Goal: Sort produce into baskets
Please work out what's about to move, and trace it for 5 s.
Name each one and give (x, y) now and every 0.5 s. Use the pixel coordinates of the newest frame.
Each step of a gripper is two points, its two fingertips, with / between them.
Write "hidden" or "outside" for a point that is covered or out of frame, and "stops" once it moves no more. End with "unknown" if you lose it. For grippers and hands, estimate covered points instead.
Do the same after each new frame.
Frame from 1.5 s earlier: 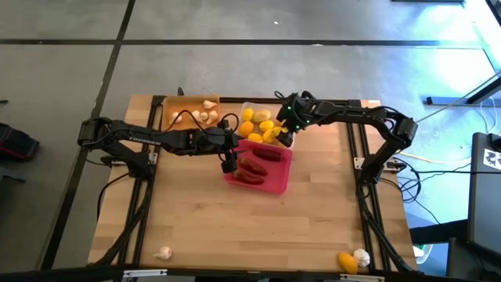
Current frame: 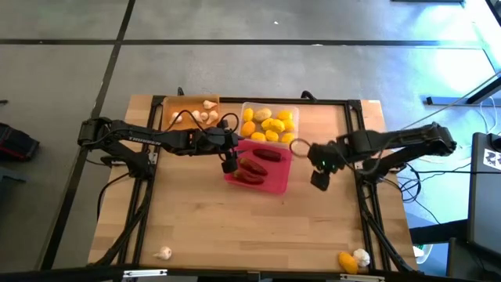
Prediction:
robot's left gripper: (244, 140)/(246, 150) (246, 153)/(247, 164) (246, 164)/(247, 175) (245, 165)/(247, 176) (245, 165)/(247, 176) (245, 165)/(247, 176) (245, 165)/(247, 176) (245, 165)/(247, 176) (245, 165)/(247, 176) (246, 164)/(247, 175) (245, 153)/(246, 164)
robot's right gripper: (313, 178)/(318, 166) (323, 208)/(329, 195) (334, 243)/(340, 230) (344, 267)/(350, 254) (345, 267)/(352, 254) (346, 263)/(349, 255) (341, 262)/(344, 252) (334, 228)/(337, 219) (311, 189)/(314, 179) (297, 159)/(300, 150) (292, 136)/(296, 128)

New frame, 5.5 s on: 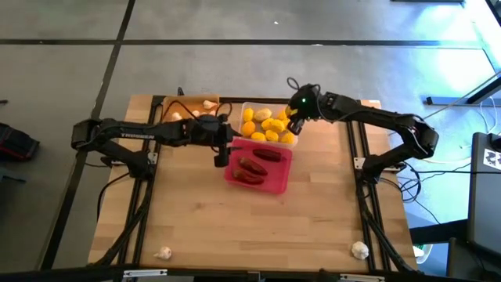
yellow lemon: (290, 112) (287, 111) (283, 111) (278, 114) stops
robot's left gripper: (242, 138)/(243, 149) (240, 136)/(240, 146) (239, 137)/(239, 147) (239, 137)/(239, 147) (239, 137)/(239, 147) (239, 137)/(240, 147) (238, 144)/(239, 153) (240, 164)/(240, 174) (239, 175)/(239, 186) stops
robot's right gripper: (290, 116)/(294, 109) (287, 107)/(292, 101) (285, 115)/(290, 109) (286, 116)/(290, 110) (284, 118)/(291, 109) (287, 119)/(295, 108) (305, 166)/(309, 152) (321, 209)/(323, 192) (347, 243)/(347, 224) (365, 255)/(366, 237) (362, 256)/(363, 247)

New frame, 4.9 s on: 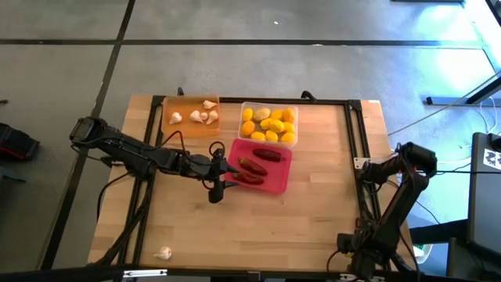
robot's left gripper: (239, 173)/(239, 184) (239, 173)/(239, 184) (239, 173)/(239, 184) (242, 171)/(242, 182) (242, 170)/(242, 182) (242, 171)/(242, 183) (242, 171)/(242, 183) (242, 171)/(242, 183) (249, 172)/(249, 183) (266, 184)/(265, 195) (278, 193)/(276, 204)
robot's right gripper: (361, 257)/(361, 246) (362, 253)/(362, 249) (343, 240)/(343, 239) (315, 210)/(315, 209) (292, 205)/(291, 205) (288, 207)/(288, 207) (287, 207)/(287, 206) (287, 208)/(286, 203) (305, 207)/(305, 203) (322, 208)/(323, 205) (320, 212)/(321, 209)

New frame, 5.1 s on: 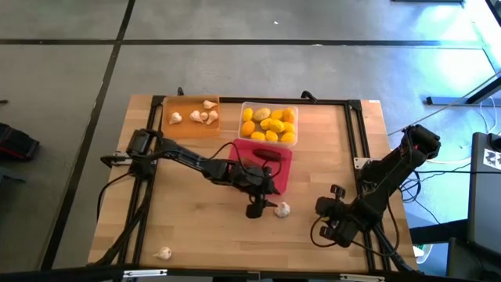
large white garlic bulb: (283, 209) (283, 209) (283, 209) (282, 209) (281, 208) (265, 174) (230, 125) (207, 104) hidden hidden hidden
robot's left gripper: (279, 195)/(277, 206) (283, 201)/(280, 211) (284, 201)/(281, 211) (285, 203)/(283, 208) (284, 205)/(284, 206) (271, 179)/(271, 180) (229, 114)/(230, 115) (198, 95)/(199, 96) (184, 90)/(185, 91) (186, 101)/(187, 102) (185, 108)/(187, 109)
robot's right gripper: (317, 212)/(318, 209) (310, 214)/(312, 210) (309, 214)/(310, 210) (309, 212)/(311, 209) (309, 212)/(311, 209) (307, 207)/(308, 203) (299, 192)/(301, 189) (294, 175)/(297, 172) (289, 165)/(291, 163) (283, 171)/(286, 168) (284, 171)/(286, 168)

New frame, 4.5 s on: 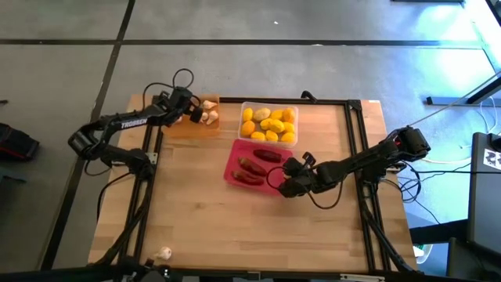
robot's left gripper: (186, 101)/(187, 102) (185, 108)/(187, 109) (186, 103)/(192, 107) (206, 121)/(209, 127) (218, 167)/(216, 175) (210, 217)/(207, 226) (180, 236)/(179, 244) (158, 245)/(157, 253) (154, 251)/(153, 259) stops

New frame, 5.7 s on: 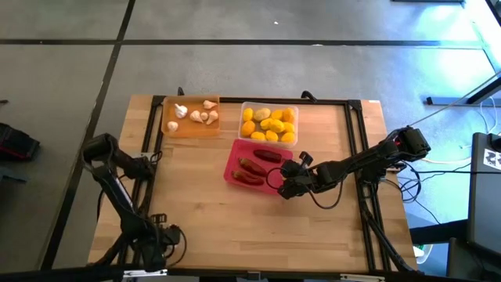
garlic bulb: hidden hidden (210, 167) (210, 131) (198, 117) hidden hidden hidden hidden (185, 120) (185, 120)
robot's left gripper: (163, 247)/(163, 247) (190, 220)/(190, 221) (209, 174)/(209, 176) (211, 132)/(212, 134) (194, 102)/(196, 103) (189, 107)/(191, 108) (188, 116)/(189, 117) (184, 119)/(188, 121) (188, 110)/(194, 115) (205, 128)/(209, 136) (211, 149)/(213, 157)

